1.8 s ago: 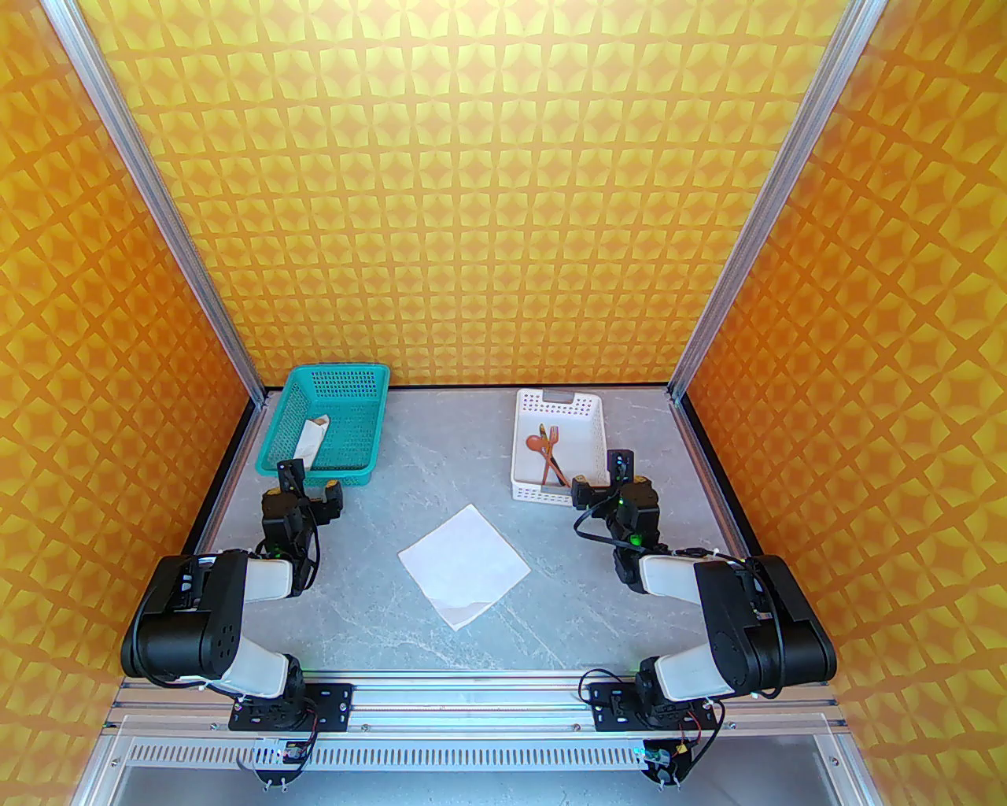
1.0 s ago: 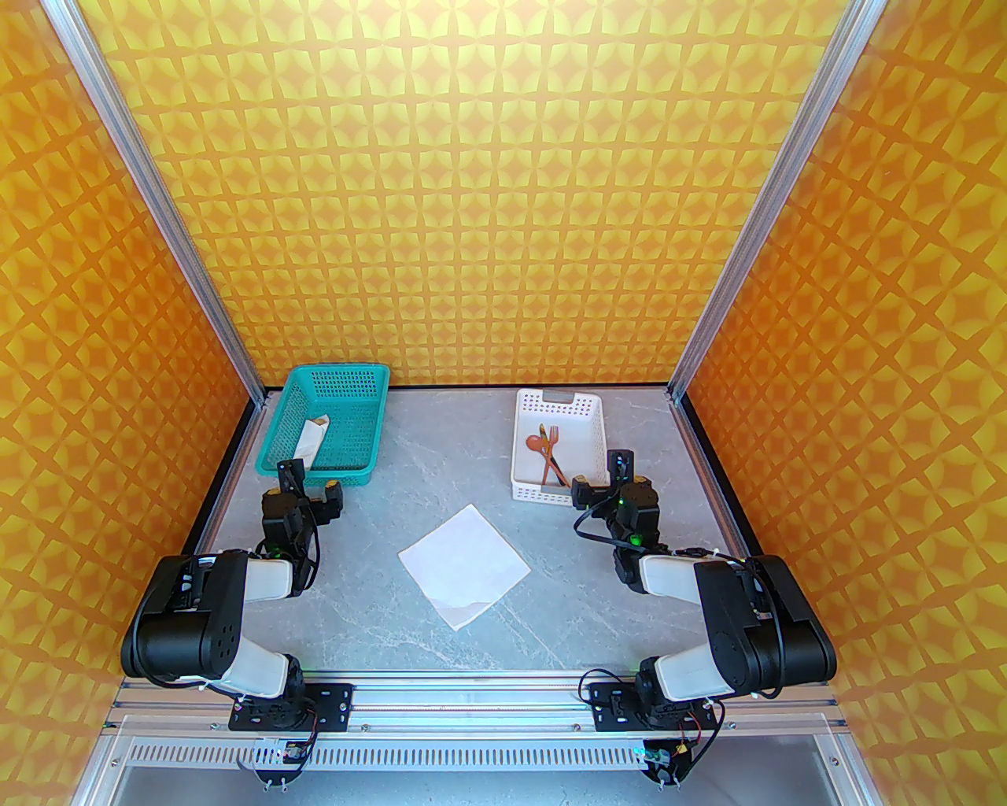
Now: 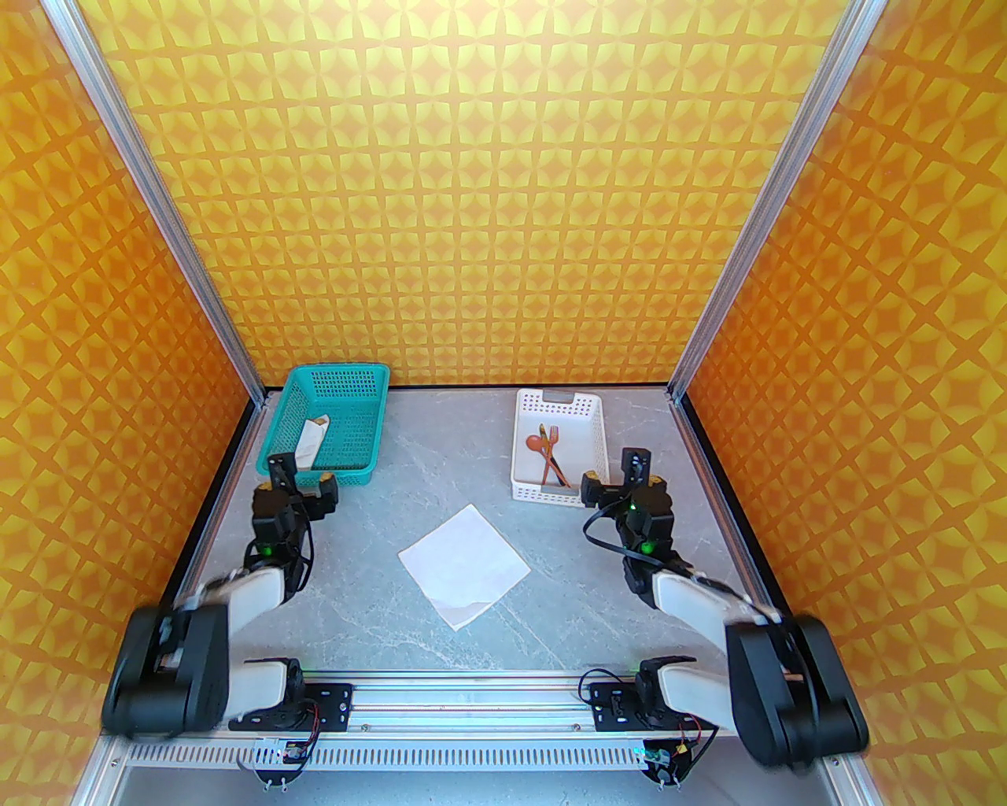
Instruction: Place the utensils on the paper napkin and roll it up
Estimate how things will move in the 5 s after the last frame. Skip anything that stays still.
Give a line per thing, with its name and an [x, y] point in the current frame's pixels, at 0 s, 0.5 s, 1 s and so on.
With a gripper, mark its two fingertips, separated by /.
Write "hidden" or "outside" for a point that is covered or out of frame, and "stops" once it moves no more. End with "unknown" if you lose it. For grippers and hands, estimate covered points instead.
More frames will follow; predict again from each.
left gripper: [266, 483]/[327, 474] [333, 495]/[384, 508] [389, 509]/[427, 538] [408, 528]/[430, 553] [410, 540]/[428, 560] [413, 552]/[425, 566] [418, 559]/[428, 571] [431, 567]/[442, 579] [450, 586]/[459, 598] stops
right gripper: [590, 472]/[656, 477] [576, 499]/[634, 489] [555, 532]/[600, 510] [520, 570]/[544, 543] [509, 563]/[526, 543] [498, 556]/[508, 543] [496, 544]/[502, 535] [508, 527]/[515, 518] [534, 513]/[544, 504] [546, 494]/[562, 483] [546, 470]/[563, 462]

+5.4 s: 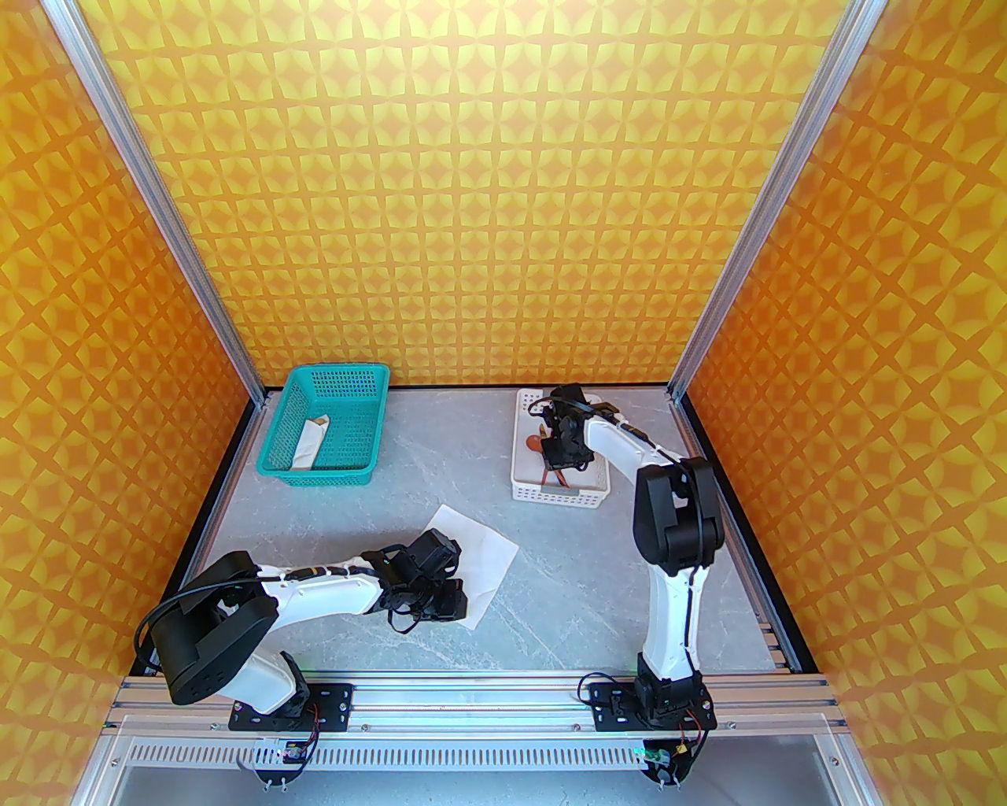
right gripper: [546, 452]/[563, 447] [543, 458]/[560, 453] [545, 461]/[558, 457] [548, 460]/[555, 457] [547, 458]/[558, 454] [540, 457]/[555, 452] [530, 460]/[548, 456] [533, 464]/[546, 460] [535, 464]/[543, 462] [537, 465]/[545, 464] [544, 460]/[552, 459]

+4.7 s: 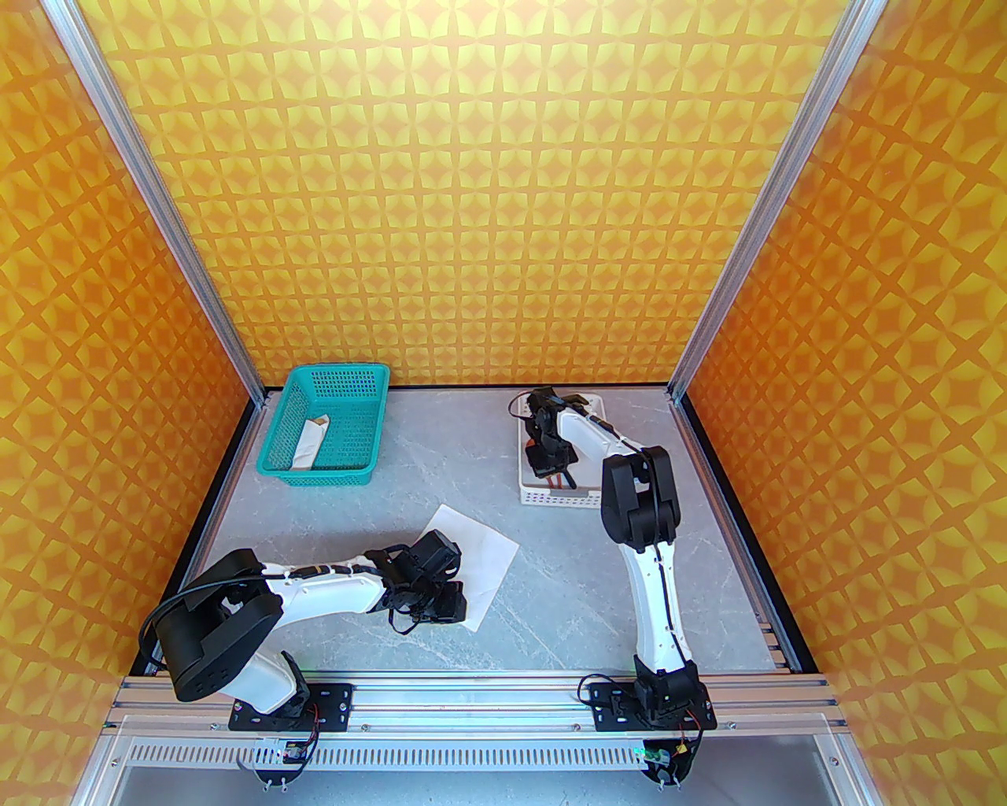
orange spoon: [541, 463] [552, 455] [558, 435] [538, 457] [489, 514] [474, 528] [458, 542] stops
left gripper: [453, 593]/[461, 604] [455, 590]/[464, 601] [454, 563]/[470, 581] [399, 514]/[436, 542] [341, 504]/[393, 519] [336, 505]/[389, 519] [331, 505]/[385, 519] stops
right gripper: [538, 466]/[546, 464] [548, 457]/[555, 455] [554, 439]/[561, 437] [535, 462]/[543, 461] [488, 519]/[495, 518] [471, 534]/[479, 533] [455, 549]/[463, 548] [452, 554]/[459, 553] stops

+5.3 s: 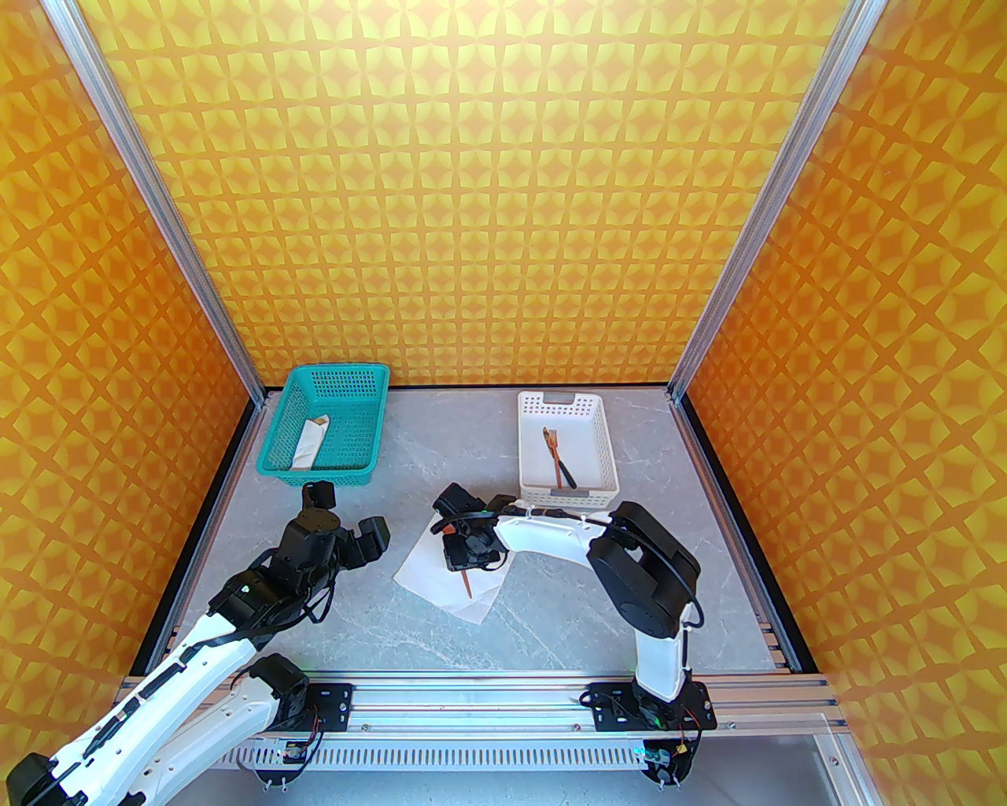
gold knife with dark handle: [559, 458] [559, 458] [559, 458] [559, 458] [559, 458] [559, 458] [559, 458] [559, 458] [561, 457] [567, 451] [572, 441]
left gripper: [326, 509]/[379, 521] [335, 509]/[388, 524] [372, 510]/[418, 534] [401, 515]/[440, 543] [414, 521]/[449, 549] [420, 520]/[454, 550] [427, 517]/[459, 546] stops
right gripper: [450, 559]/[466, 554] [470, 521]/[487, 515] [522, 481]/[540, 476] [556, 458]/[575, 454] [566, 444]/[585, 441] [561, 447]/[579, 444] [557, 454]/[574, 451] [557, 459]/[570, 456] [559, 459]/[569, 457] [563, 454]/[571, 451] [567, 446]/[575, 442]

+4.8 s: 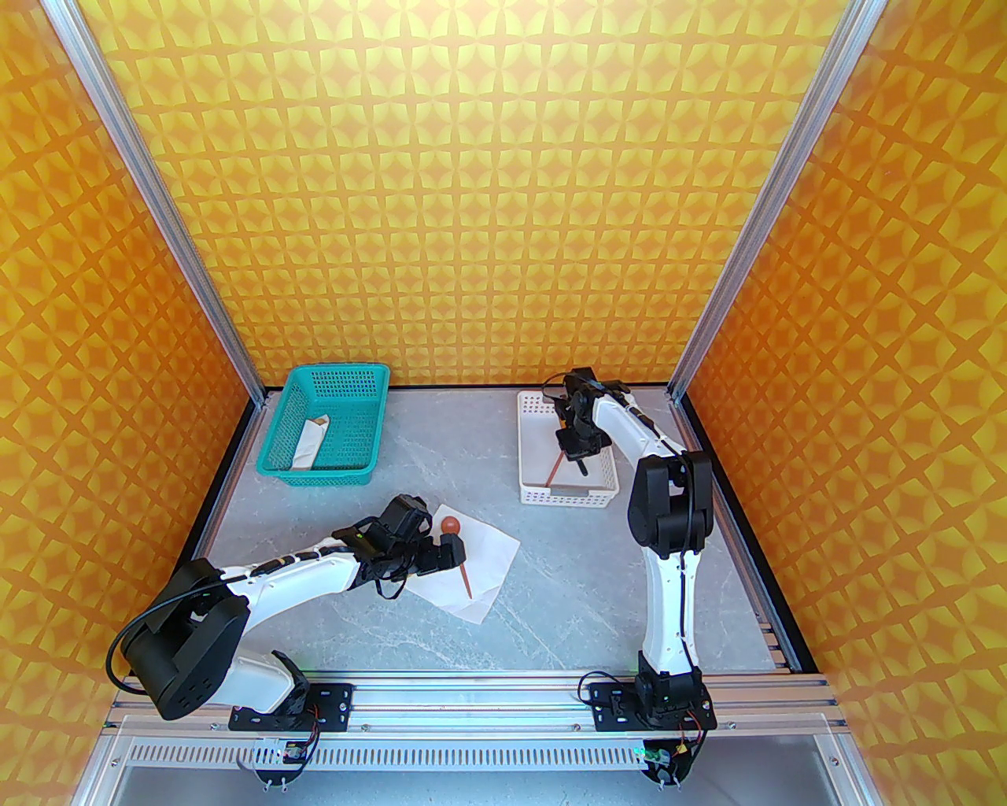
gold knife with dark handle: [573, 444] [571, 438] hidden [571, 430] [578, 430] [563, 446] [521, 490] [492, 522] [475, 542] [472, 551] [470, 553]
orange fork: [560, 455] [554, 455] [530, 460] stops
left gripper: [430, 516]/[461, 545] [430, 516]/[461, 545] [430, 516]/[461, 545] [430, 515]/[461, 545] [412, 502]/[453, 530] [385, 499]/[433, 524] [359, 504]/[414, 521] [348, 507]/[406, 520] stops
right gripper: [568, 447]/[576, 444] [565, 444]/[573, 439] [560, 442]/[568, 438] [565, 438]/[573, 431] [573, 438]/[581, 433] [560, 463]/[568, 461] [520, 508]/[528, 506] [491, 538]/[499, 536] [474, 555]/[482, 554] [470, 563]/[478, 561] [469, 564]/[476, 562]

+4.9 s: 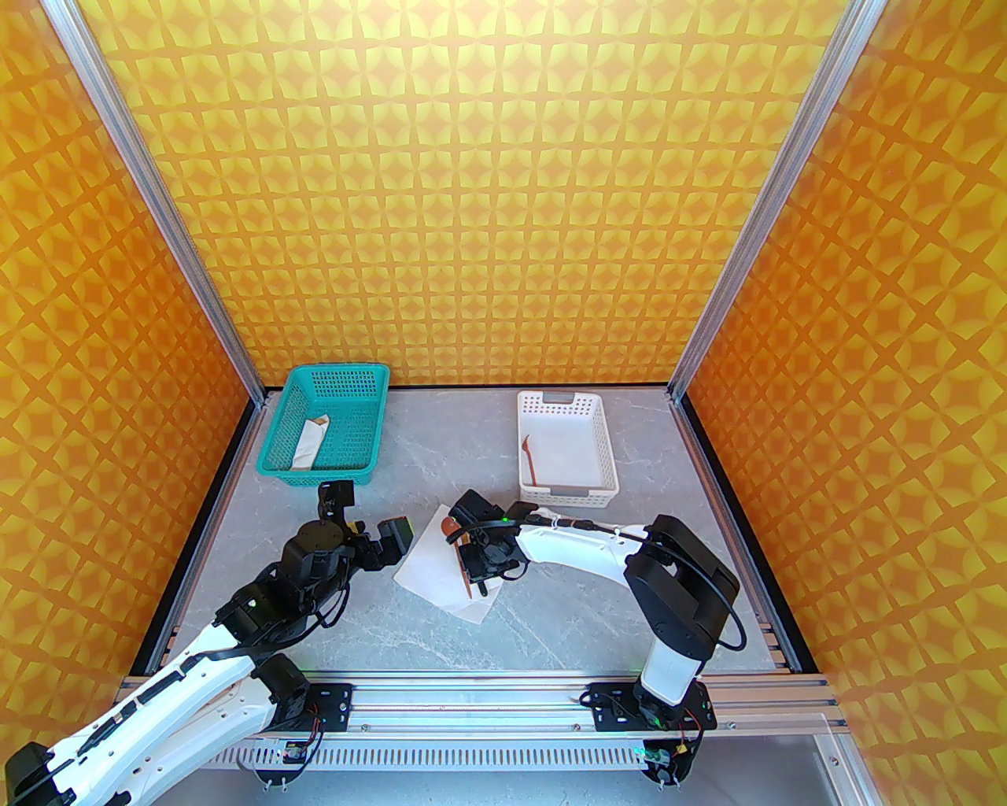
left gripper: [348, 509]/[406, 521] [343, 506]/[402, 518] [341, 505]/[401, 518] [341, 505]/[401, 518] [341, 506]/[401, 519] [341, 507]/[401, 519] [341, 508]/[401, 521] [340, 505]/[399, 515] [334, 501]/[387, 513] [327, 499]/[375, 514] [323, 502]/[372, 516]
right gripper: [469, 564]/[477, 562] [468, 564]/[475, 562] [466, 564]/[474, 562] [466, 565]/[474, 563] [465, 565]/[474, 564] [462, 565]/[476, 562] [460, 558]/[478, 554] [463, 542]/[482, 537] [485, 509]/[504, 504] [510, 476]/[529, 470] [530, 453]/[548, 448]

